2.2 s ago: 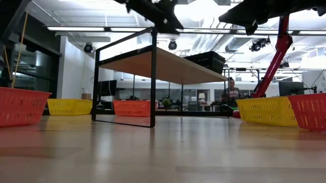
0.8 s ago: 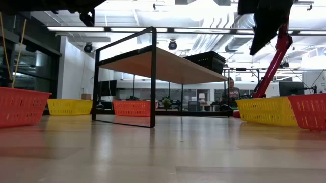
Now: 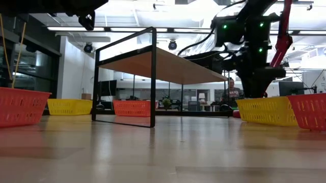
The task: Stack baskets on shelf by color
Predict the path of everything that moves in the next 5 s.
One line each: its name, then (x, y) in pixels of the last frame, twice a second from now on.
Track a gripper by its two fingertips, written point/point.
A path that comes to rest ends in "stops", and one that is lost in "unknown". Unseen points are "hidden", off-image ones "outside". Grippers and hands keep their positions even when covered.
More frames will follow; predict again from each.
yellow plastic basket: (270, 111) (269, 111) (273, 104) (245, 54) (207, 40) (194, 53) (183, 52) (179, 53) stops
robot's right gripper: (253, 102)/(247, 98) (253, 110)/(249, 108) (258, 90)/(258, 90) (233, 25)/(233, 25) (188, 31)/(188, 31) (179, 53)/(179, 53) (165, 51)/(164, 51) (166, 51)/(162, 49) (189, 19)/(188, 19) (213, 38)/(213, 38) (200, 53)/(200, 53)

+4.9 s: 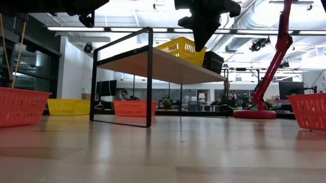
yellow plastic basket: (70, 107) (70, 107) (70, 107) (70, 107) (70, 107) (70, 107) (67, 97) (88, 70) (123, 33) (157, 33) (180, 28)
robot's left gripper: outside outside (107, 25)/(107, 25) (82, 74)/(83, 75) (67, 92)/(67, 96) (64, 102)/(64, 106) (66, 99)/(66, 99) (84, 59)/(84, 59) (105, 20)/(105, 20) (134, 32)/(134, 32) (158, 35)/(158, 35)
robot's right gripper: (199, 52)/(199, 52) (208, 54)/(208, 54) (212, 26)/(212, 26) (209, 22)/(209, 22) (208, 22)/(208, 22) (208, 22)/(208, 22) (207, 22)/(207, 22) (208, 15)/(208, 15) (207, 6)/(207, 6) stops

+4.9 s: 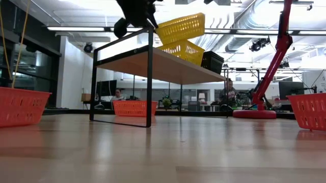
yellow plastic basket: (176, 54) (168, 52) (167, 51) (166, 51) (167, 51) (169, 50) (169, 50) (170, 50) (173, 51) (176, 51) (177, 51)
yellow plastic basket: (180, 29) (177, 23) (171, 16) (166, 28) (166, 35) (168, 46) (169, 46) (170, 47) (173, 48) (176, 48) (177, 49)
robot's left gripper: (158, 32)/(158, 32) (154, 29)/(154, 29) (150, 20)/(150, 20) (141, 35)/(141, 35) (144, 39)/(143, 40) (149, 37)/(143, 42) (144, 20)/(139, 28) (130, 8)/(130, 8) (143, 43)/(143, 43) (148, 48)/(148, 48) (140, 27)/(140, 27)
robot's right gripper: (207, 4)/(207, 4) (206, 1)/(206, 1) outside outside outside outside outside outside outside outside outside

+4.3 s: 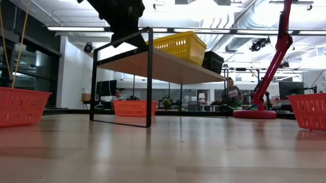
robot's left gripper: (146, 49)/(146, 49) (146, 45)/(146, 45) (131, 1)/(131, 1) outside outside outside outside outside outside stops
robot's right gripper: outside outside (182, 4)/(182, 4) (166, 36)/(165, 36) (175, 42)/(175, 42) (204, 18)/(204, 18) (230, 13)/(230, 13) (273, 46)/(273, 46) outside outside outside

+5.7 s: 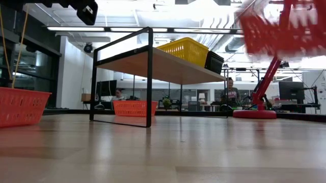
red plastic basket: (288, 29) (222, 10) (195, 15) (181, 14) (172, 18) (167, 22) (168, 22) (169, 21) (165, 19) (161, 16) (152, 13)
robot's left gripper: outside outside outside outside outside outside outside (136, 7)/outside (139, 12)/(146, 8) (138, 5)/(139, 5) (137, 3)/(137, 3)
robot's right gripper: (319, 38)/(319, 38) (242, 12)/(242, 12) (219, 17)/(219, 17) (207, 19)/(207, 19) (195, 22)/(195, 22) (193, 25)/(193, 25) (194, 25)/(194, 25) (195, 23)/(195, 23) (194, 20)/(194, 20) (191, 8)/(191, 8) outside/(195, 7)

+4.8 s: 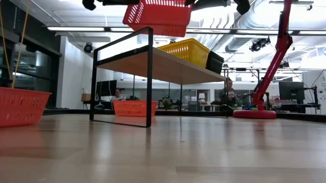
red plastic basket: (158, 15) (145, 11) (138, 3) (147, 19) (148, 39) stops
robot's left gripper: (138, 2)/(138, 2) outside outside (135, 15)/(135, 15) (134, 43)/(134, 43) (133, 45)/(134, 44) (128, 24)/(132, 19) (108, 55)/(114, 54) (110, 85)/(115, 84) (113, 96)/(118, 96) (112, 103)/(118, 103)
robot's right gripper: (187, 5)/(191, 8) outside outside outside outside outside stops

